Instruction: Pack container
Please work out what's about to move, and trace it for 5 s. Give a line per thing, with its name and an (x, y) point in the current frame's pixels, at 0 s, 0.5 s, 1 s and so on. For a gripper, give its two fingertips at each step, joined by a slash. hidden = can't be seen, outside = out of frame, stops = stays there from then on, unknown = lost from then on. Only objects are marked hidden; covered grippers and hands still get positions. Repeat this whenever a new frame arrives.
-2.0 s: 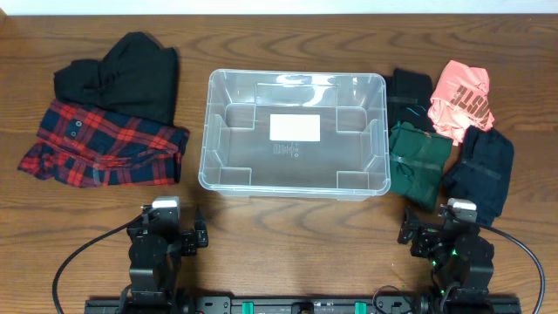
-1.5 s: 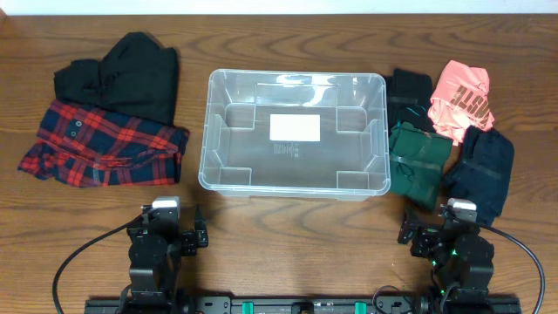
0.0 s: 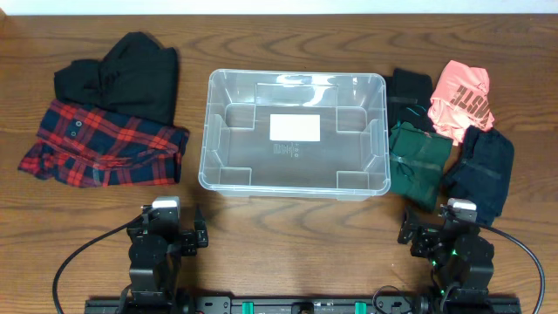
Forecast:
robot's left gripper: (152, 208)/(197, 206) (161, 206)/(205, 206) (177, 200)/(218, 199) (165, 151)/(210, 147) (165, 127)/(211, 123) stops
robot's right gripper: (406, 207)/(450, 214) (406, 207)/(450, 214) (406, 207)/(450, 214) (406, 207)/(450, 214) (403, 191)/(446, 194) (404, 161)/(446, 165) (442, 102)/(479, 123) (512, 144)/(536, 177) (491, 157)/(515, 185) (484, 169)/(492, 180) (512, 122)/(514, 124)

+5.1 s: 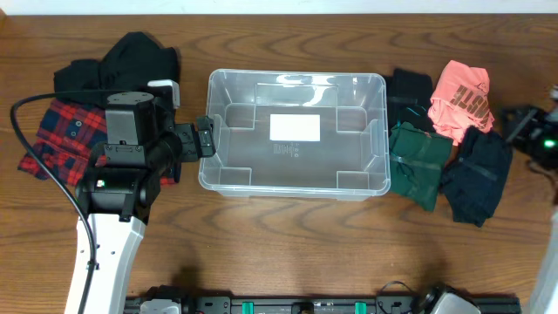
navy folded garment: (477, 175) (477, 175) (477, 175) (475, 175) (478, 177) (471, 120) (364, 128) (258, 135) (256, 143) stops
robot's right gripper: (496, 107)/(498, 108) (491, 121)/(529, 148) (492, 165)/(520, 194) (487, 168)/(499, 182) (497, 172)/(498, 174) (481, 116)/(482, 117) (311, 77)/(312, 77) (252, 126)/(254, 127) (287, 102)/(301, 108) (453, 107)/(482, 136) (430, 156)/(457, 180)

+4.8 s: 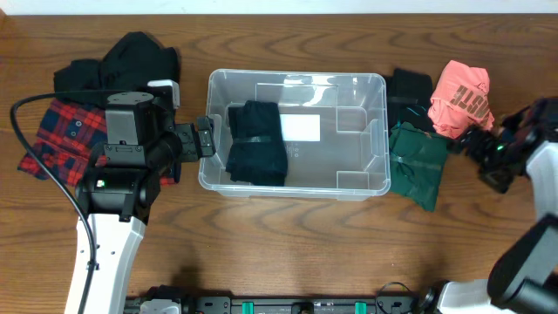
green folded garment: (418, 164) (416, 165) (415, 144) (390, 109) (314, 129) (292, 145) (305, 151) stops
pink printed shirt: (460, 103) (460, 103) (460, 103) (460, 103) (460, 103) (460, 103) (460, 103) (460, 103) (460, 103) (458, 103) (483, 113)
robot's right gripper: (446, 147)/(476, 175) (419, 159)/(435, 172) (436, 158)/(436, 159) (382, 103)/(383, 103) (293, 120)/(293, 120) (296, 141)/(298, 142) (350, 93)/(379, 98) (472, 94)/(501, 123) (478, 106)/(496, 133) (467, 121)/(467, 121) (477, 101)/(477, 101)

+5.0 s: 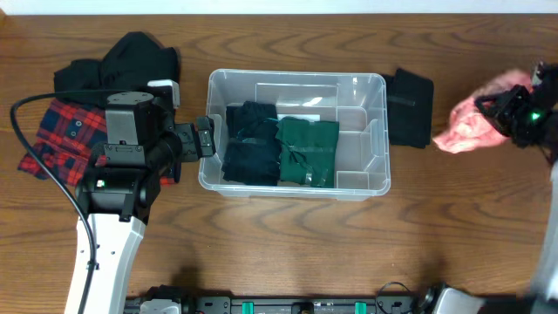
pink printed shirt: (483, 113) (373, 114) (361, 125) (349, 135) (339, 144) stops
small black folded garment: (409, 108) (409, 108) (409, 108) (409, 108) (409, 108) (409, 108) (409, 108) (409, 108) (408, 108) (410, 107) (427, 101)
robot's right gripper: (477, 101)/(477, 101) (380, 109)/(380, 109) (327, 115)/(327, 115) (340, 141)/(350, 144) (370, 115)/(385, 116) (332, 148)/(335, 148) (324, 134)/(354, 131) (424, 73)/(459, 88) (419, 94)/(443, 113) (411, 104)/(416, 109) (438, 98)/(440, 99)

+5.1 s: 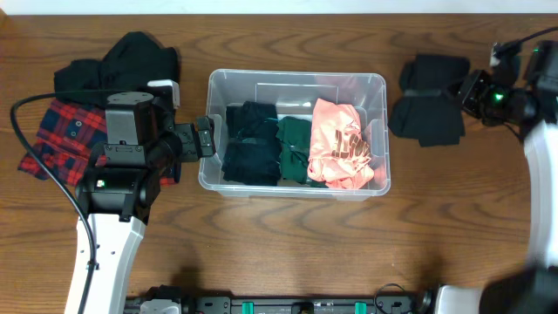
small black folded garment: (430, 99) (316, 101) (246, 126) (248, 133) (250, 139) stops
robot's right gripper: (445, 86)/(446, 87) (323, 92)/(325, 92) (254, 110)/(255, 111) (276, 140)/(289, 144) (293, 117)/(319, 115) (394, 102)/(438, 101) (435, 122)/(497, 125) (434, 124)/(495, 127) stops

